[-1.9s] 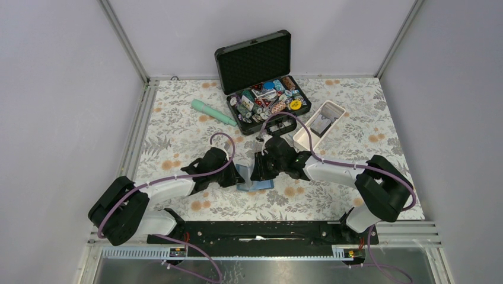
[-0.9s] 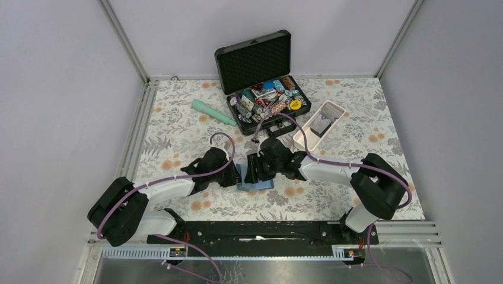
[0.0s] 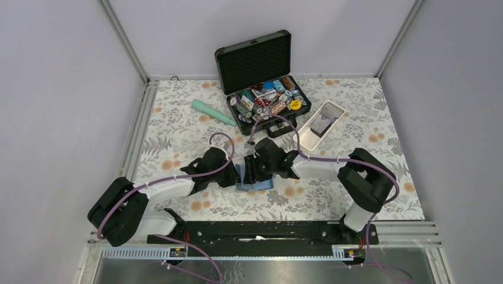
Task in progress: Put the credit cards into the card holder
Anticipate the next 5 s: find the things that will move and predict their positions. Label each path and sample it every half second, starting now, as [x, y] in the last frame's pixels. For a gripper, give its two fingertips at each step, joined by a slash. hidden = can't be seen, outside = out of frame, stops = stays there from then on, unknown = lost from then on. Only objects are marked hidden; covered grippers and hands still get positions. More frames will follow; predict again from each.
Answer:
robot's left gripper: [243, 181]/[243, 181] [242, 182]/[243, 181] [229, 177]/[237, 175] [233, 181]/[242, 178] [240, 178]/[241, 178] stops
robot's right gripper: [244, 182]/[252, 179] [249, 181]/[254, 180] [250, 180]/[253, 179] [248, 181]/[254, 179] [255, 178]/[266, 174] [251, 173]/[263, 169] [246, 183]/[256, 179] [243, 183]/[253, 180] [240, 184]/[250, 181] [243, 184]/[247, 182] [245, 183]/[245, 183]

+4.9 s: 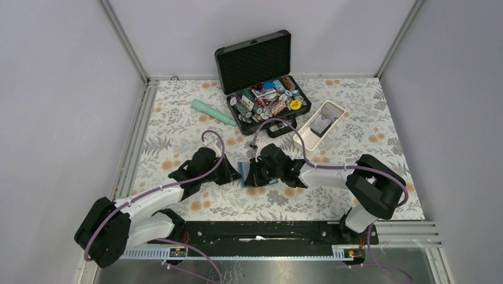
robot's right gripper: [245, 183]/[245, 183] [247, 181]/[247, 181] [247, 180]/[256, 177] [247, 181]/[257, 177] [247, 180]/[256, 177] [254, 177]/[255, 177] [255, 176]/[258, 175] [249, 175]/[260, 171] [244, 180]/[255, 176] [244, 178]/[256, 174] [249, 175]/[261, 172]

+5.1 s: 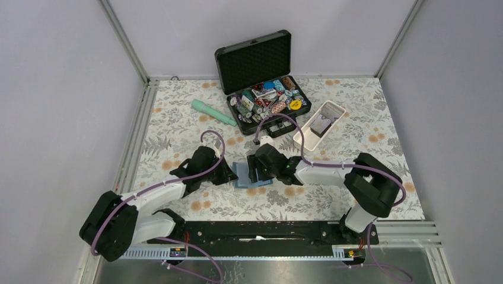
robot's left gripper: [236, 177]/[237, 177] [221, 175]/[238, 171] [212, 159]/[231, 154] [185, 139]/[207, 135] [179, 141]/[202, 137] stops
robot's right gripper: [250, 175]/[263, 171] [254, 168]/[269, 162] [286, 142]/[304, 137] [313, 118]/[330, 112] [328, 111]/[344, 103] [329, 116]/[344, 108] [331, 114]/[344, 107] [333, 113]/[343, 108] stops

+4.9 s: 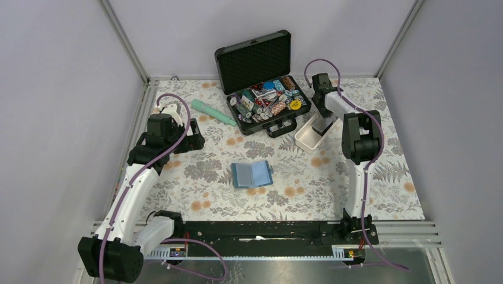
robot's right gripper: [331, 114]/[341, 109] [335, 112]/[340, 109] [338, 110]/[339, 109] [339, 109]/[339, 109] [339, 108]/[339, 108] [334, 109]/[345, 102] [333, 110]/[349, 99] [331, 109]/[346, 99] [333, 112]/[347, 105] stops

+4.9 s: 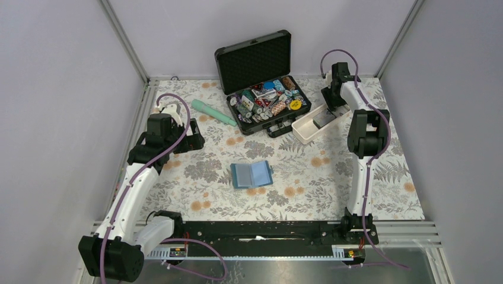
silver credit card: [324, 118] [325, 118] [325, 117] [325, 117] [326, 117] [327, 115] [328, 97] [280, 136] [262, 157] [260, 168] [260, 172]
robot's left gripper: [181, 144]/[203, 140] [181, 144]/[204, 140] [182, 144]/[204, 140] [182, 145]/[204, 141] [182, 145]/[204, 141] [182, 145]/[204, 141] [198, 150]/[217, 145] [223, 173]/[238, 165] [232, 175]/[241, 169] [235, 176]/[239, 173] [237, 175]/[238, 174]
robot's right gripper: [335, 110]/[348, 104] [336, 110]/[348, 104] [338, 106]/[349, 102] [339, 105]/[343, 103] [339, 105]/[339, 105] [340, 100]/[340, 100] [330, 97]/[330, 97] [277, 136]/[277, 136] [260, 155]/[260, 155] [259, 164]/[259, 164] [260, 170]/[260, 170]

